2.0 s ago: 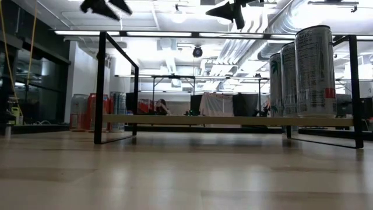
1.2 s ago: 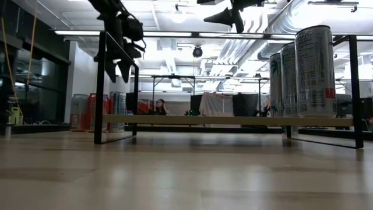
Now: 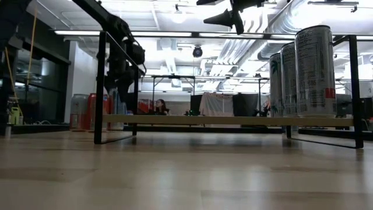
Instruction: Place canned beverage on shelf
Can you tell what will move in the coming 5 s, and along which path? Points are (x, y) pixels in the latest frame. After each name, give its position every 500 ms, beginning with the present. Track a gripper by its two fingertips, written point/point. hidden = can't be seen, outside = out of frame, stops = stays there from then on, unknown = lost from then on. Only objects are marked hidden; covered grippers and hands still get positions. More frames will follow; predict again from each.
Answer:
blue and silver slim can: (117, 110) (145, 46) (174, 5) (168, 54) (167, 77) (170, 80) (173, 80) (175, 81) (175, 81) (175, 81) (183, 81)
robot's left gripper: (115, 100)/(121, 100) (140, 40)/(146, 35) (167, 0)/outside (167, 59)/(164, 54) (171, 66)/(165, 60) (178, 77)/(175, 73) (179, 78)/(176, 73) (179, 51)/(174, 39) (159, 16)/outside (153, 56)/(152, 52) (159, 76)/(159, 76)
robot's right gripper: (198, 5)/(204, 21) outside/(207, 15) outside outside/(233, 4) outside/(234, 4) outside/(234, 4) outside/(234, 4) outside/(233, 2) outside/(233, 2) stops

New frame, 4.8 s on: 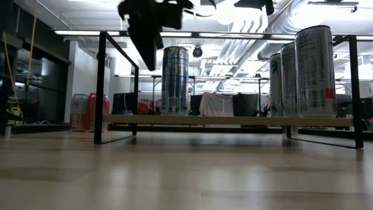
blue and silver slim can: (175, 81) (195, 81) (218, 83) (233, 86) (245, 87) (248, 88) (256, 89) (260, 90) stops
robot's left gripper: (153, 71)/(153, 71) (179, 70)/(179, 70) (208, 74)/(208, 74) (218, 80)/(218, 80) (229, 71)/(229, 71) (233, 73)/(233, 73) (247, 71)/(247, 71) (237, 60)/(237, 60) (183, 11)/(183, 11) outside (155, 1)/(155, 1)
robot's right gripper: outside/(234, 4) outside/(234, 5) outside/(234, 6) outside/(234, 8) outside/(234, 7) outside/(235, 8) outside/(239, 1) outside outside (243, 15)/(254, 23) (284, 77)/(300, 76)

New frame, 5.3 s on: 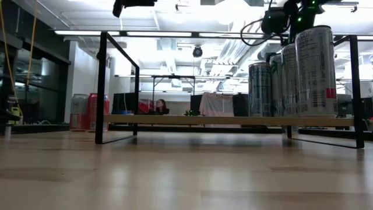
light blue Red Bull can: (290, 113) (290, 113) (290, 113) (290, 113) (289, 113) (289, 113) (288, 113) (288, 113) (288, 113) (289, 113) (264, 81)
robot's right gripper: (283, 80)/(300, 80) (284, 88)/(300, 90) (278, 90)/(293, 93) (277, 93)/(292, 95) (271, 96)/(286, 98) (265, 96)/(287, 100) (277, 87)/(299, 90) (278, 89)/(298, 94) (277, 98)/(296, 103) (282, 99)/(296, 102) (272, 84)/(285, 88)

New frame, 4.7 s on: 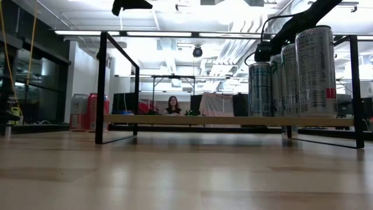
light blue Red Bull can: (290, 113) (247, 59) (214, 15) (223, 47) (224, 78) (221, 82) stops
robot's right gripper: (282, 100)/(295, 102) (258, 60)/(268, 66) outside/(224, 2) (216, 23)/(220, 36) (213, 59)/(220, 68) (213, 60)/(220, 69) (213, 59)/(221, 69) (211, 29)/(215, 43) outside/(204, 16) (236, 47)/(210, 54) (239, 60)/(210, 63)

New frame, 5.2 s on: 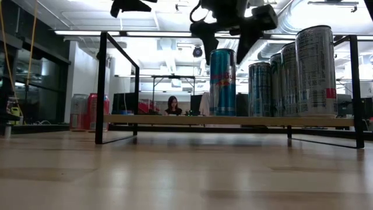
light blue Red Bull can: (223, 82) (223, 72) (235, 60) (247, 67) (243, 74) (239, 80) stops
robot's right gripper: (235, 64)/(210, 66) (226, 62)/(210, 62) (229, 33)/(235, 43) (243, 57)/(259, 58) (226, 65)/(243, 67) (224, 65)/(242, 68) (214, 43)/(226, 52) (212, 4)/(207, 20) (249, 25)/(232, 40) (248, 52)/(223, 60) (248, 67)/(224, 72)

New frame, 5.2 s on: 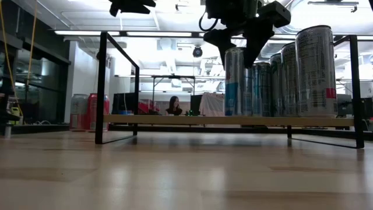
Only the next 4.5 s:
light blue Red Bull can: (238, 82) (252, 69) (256, 68) (252, 72) (243, 77) (242, 79) (246, 83) stops
robot's right gripper: (246, 68)/(227, 72) (247, 50)/(241, 57) (253, 51)/(253, 55) (247, 60)/(253, 63) (232, 63)/(241, 67) (245, 65)/(254, 69) (237, 71)/(247, 73) (241, 65)/(248, 69) (215, 20)/(217, 39) (213, 28)/(211, 31)

